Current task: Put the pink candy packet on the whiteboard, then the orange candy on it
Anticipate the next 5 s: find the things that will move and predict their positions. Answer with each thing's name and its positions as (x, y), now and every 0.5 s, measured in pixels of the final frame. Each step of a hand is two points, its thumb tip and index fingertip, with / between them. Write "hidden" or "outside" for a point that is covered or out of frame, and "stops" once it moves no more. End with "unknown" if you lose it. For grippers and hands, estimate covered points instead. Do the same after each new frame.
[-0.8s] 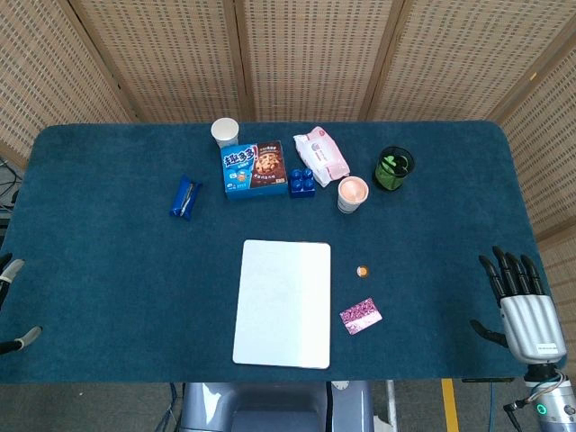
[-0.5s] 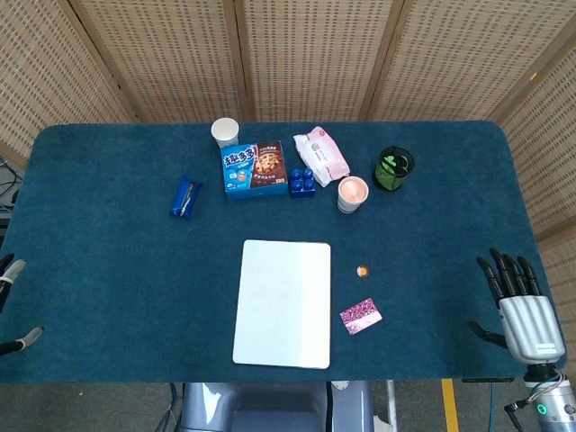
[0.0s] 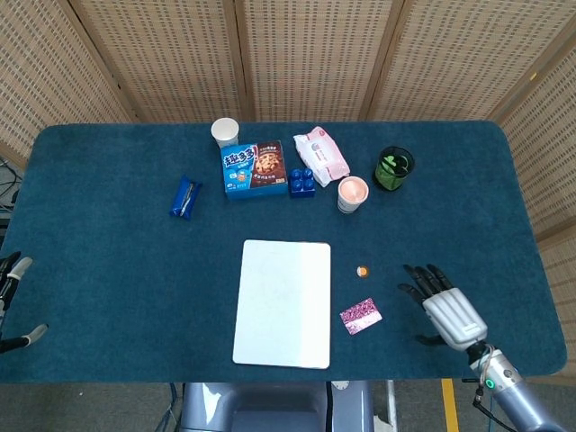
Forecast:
pink candy packet: (361, 316) (361, 316) (361, 316) (361, 316) (359, 318) (343, 311) (311, 302) (295, 299) stops
right robot hand: (416, 337)/(399, 286) (391, 335)/(371, 293) (369, 332)/(348, 298) (365, 328)/(347, 300) (361, 328)/(345, 301) (344, 321)/(330, 293) (313, 315)/(298, 283) (309, 304)/(288, 256) (344, 285)/(331, 248) (363, 277)/(358, 252) (365, 277)/(362, 258)

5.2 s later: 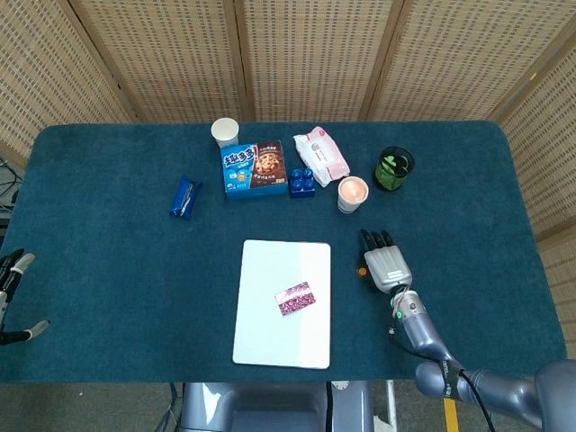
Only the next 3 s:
round orange candy: (362, 271) (360, 272) (350, 275) (316, 285) (290, 297) stops
right robot hand: (364, 277)/(362, 259) (362, 278)/(359, 261) (352, 282)/(349, 263) (318, 294)/(312, 268) (294, 307)/(284, 280) (298, 305)/(282, 269) (348, 287)/(328, 235)

